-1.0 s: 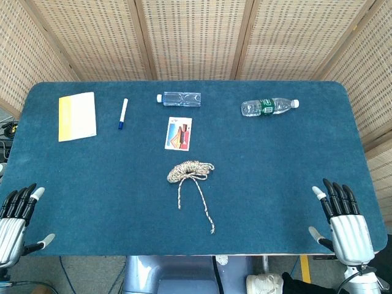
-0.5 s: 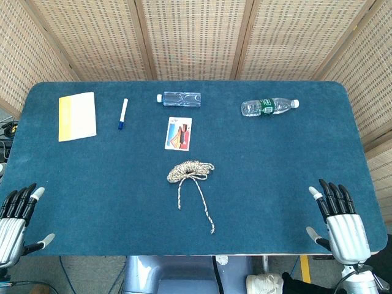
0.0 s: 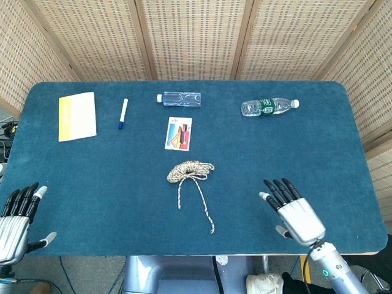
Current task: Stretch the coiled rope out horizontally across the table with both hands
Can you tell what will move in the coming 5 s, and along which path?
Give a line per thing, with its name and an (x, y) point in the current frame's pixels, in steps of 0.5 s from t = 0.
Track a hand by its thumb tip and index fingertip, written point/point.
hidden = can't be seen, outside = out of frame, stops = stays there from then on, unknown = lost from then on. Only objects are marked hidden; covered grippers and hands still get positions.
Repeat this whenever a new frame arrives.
left robot hand: (55, 233)/(46, 187) (58, 230)/(50, 185) (59, 231)/(52, 185) (60, 231)/(53, 186) (61, 232)/(54, 186) (61, 232)/(55, 187) (62, 232)/(56, 187) (62, 233)/(57, 187) (63, 233)/(58, 187) (64, 233)/(59, 187) (99, 215)/(110, 182)
right robot hand: (277, 227)/(260, 194) (212, 213)/(207, 203) (205, 221)/(201, 216) (202, 225)/(199, 222) (200, 224)/(197, 221) (200, 221)/(197, 218) (204, 219)/(201, 217) (205, 219)/(202, 217) (206, 217)/(203, 216) (210, 211)/(207, 209) (222, 202)/(219, 200)

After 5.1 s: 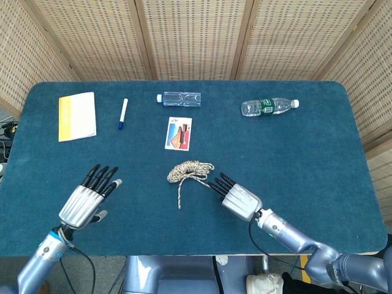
left robot hand: (106, 212)/(121, 181) (161, 195)/(166, 187) (180, 197)/(184, 193) (185, 201)/(190, 198) (188, 202)/(192, 200) (189, 202)/(193, 199) (188, 201)/(191, 198) (174, 191)/(178, 188) (140, 172)/(144, 168) (113, 162)/(117, 156) (104, 169)/(109, 147)
right robot hand: (225, 200)/(221, 198) (227, 198)/(223, 195) (227, 197)/(224, 195) (227, 197)/(224, 194) (228, 196)/(224, 194) (229, 196)/(226, 193) (230, 195)/(227, 193) (233, 192)/(230, 189) (249, 179)/(246, 175) (271, 170)/(267, 164) (282, 175)/(272, 157)

